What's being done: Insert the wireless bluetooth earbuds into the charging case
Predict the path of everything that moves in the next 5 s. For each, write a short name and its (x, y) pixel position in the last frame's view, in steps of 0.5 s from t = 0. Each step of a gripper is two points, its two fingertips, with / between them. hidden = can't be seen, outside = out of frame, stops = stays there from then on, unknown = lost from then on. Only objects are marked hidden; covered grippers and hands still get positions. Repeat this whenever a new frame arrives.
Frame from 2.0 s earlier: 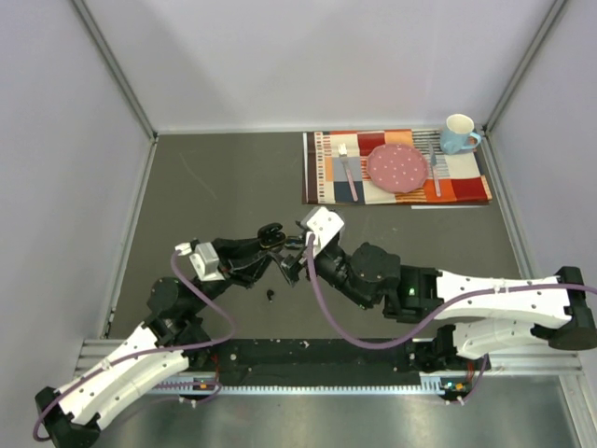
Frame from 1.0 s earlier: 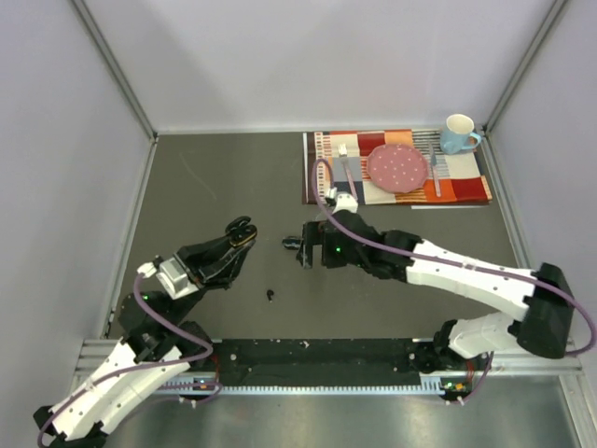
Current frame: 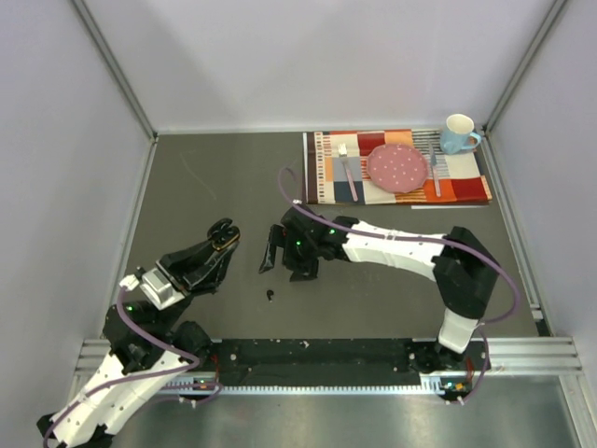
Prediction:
small black earbud: (271, 295) (271, 295) (271, 295) (271, 295) (270, 295) (269, 295) (273, 294) (303, 292) (327, 293) (339, 294) (339, 294)
robot's left gripper: (228, 232)/(236, 239) (224, 231)/(232, 238) (219, 229)/(227, 236) (216, 230)/(225, 236) (217, 229)/(225, 236) (217, 229)/(225, 235) (217, 229)/(226, 235) (217, 228)/(226, 235) (223, 228)/(231, 234) stops
robot's right gripper: (262, 271)/(290, 279) (268, 282)/(286, 287) (263, 285)/(277, 289) (265, 291)/(276, 294) (264, 290)/(274, 293) (266, 291)/(272, 293) (270, 291)/(273, 292) (316, 285)/(319, 286) (335, 286)/(341, 287) (334, 287)/(346, 287) (336, 286)/(341, 285)

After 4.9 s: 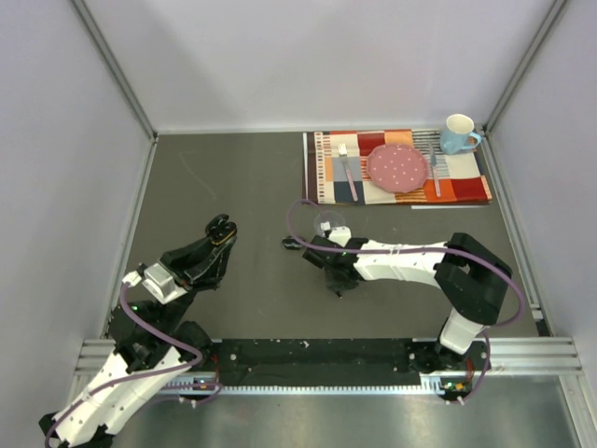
black charging case with gold rim: (221, 231) (221, 231) (221, 231) (221, 231) (221, 231) (221, 231) (224, 230) (242, 230) (260, 229) stops
small black earbud: (339, 294) (339, 294) (339, 294) (339, 294) (339, 294) (339, 294) (339, 293) (326, 242) (308, 204) (290, 209) hidden
robot's left gripper: (226, 228)/(234, 235) (226, 228)/(234, 235) (226, 228)/(234, 235) (226, 228)/(234, 235) (226, 228)/(234, 235) (226, 228)/(234, 235) (228, 228)/(235, 235) (247, 227)/(254, 234) (266, 228)/(272, 236) stops
robot's right gripper: (336, 286)/(341, 285) (331, 286)/(341, 285) (332, 286)/(341, 286) (335, 286)/(341, 286) (335, 287)/(342, 287) (336, 288)/(343, 288) (341, 287)/(341, 287) (329, 224)/(329, 224) (312, 195)/(312, 195) (293, 201)/(293, 201) (273, 208)/(273, 208)

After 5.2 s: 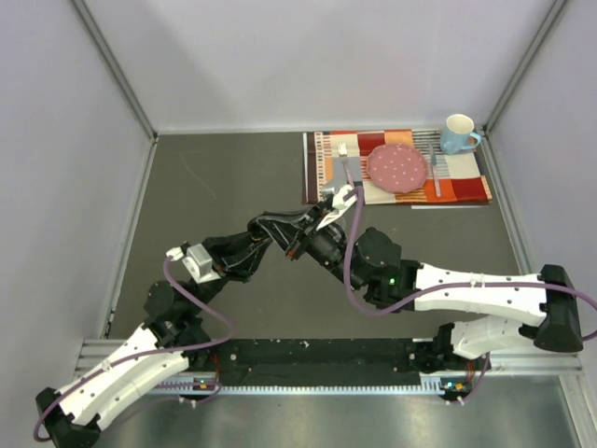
black charging case with gold rim: (260, 229) (260, 229) (258, 227) (257, 226) (257, 225) (256, 226) (256, 225) (262, 231) (277, 244) (283, 242) (282, 233)
robot's left gripper: (266, 227)/(272, 235) (266, 227)/(273, 235) (264, 225)/(271, 232) (264, 224)/(271, 231) (263, 224)/(269, 231) (262, 224)/(269, 231) (261, 225)/(268, 231) (265, 229)/(272, 236) (284, 242)/(288, 251) (293, 246)/(297, 256) (284, 232)/(290, 239)
robot's right gripper: (262, 214)/(262, 214) (257, 220)/(257, 220) (257, 220)/(257, 220) (254, 221)/(254, 221) (254, 223)/(254, 223) (252, 227)/(258, 223) (246, 230)/(267, 215) (274, 193)/(303, 178) (283, 212)/(312, 201) (282, 236)/(308, 225) (325, 227)/(355, 227)

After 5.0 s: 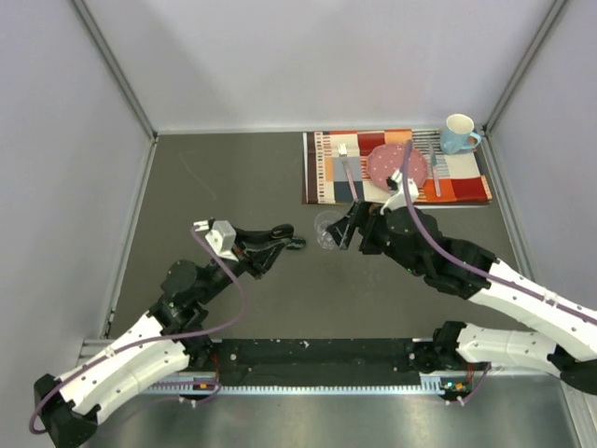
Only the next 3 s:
black charging case with gold rim: (282, 232) (291, 247) (301, 258) (302, 263) (302, 271) (298, 275) (298, 276)
robot's left gripper: (284, 232)/(289, 238) (297, 254)/(302, 256) (301, 262)/(305, 261) (306, 268)/(310, 266) (303, 275)/(308, 273) (293, 278)/(306, 273) (265, 271)/(284, 268)
robot's right gripper: (329, 226)/(359, 227) (338, 229)/(366, 234) (339, 232)/(367, 238) (341, 234)/(368, 240) (341, 235)/(369, 241) (342, 235)/(369, 241) (345, 234)/(373, 239)

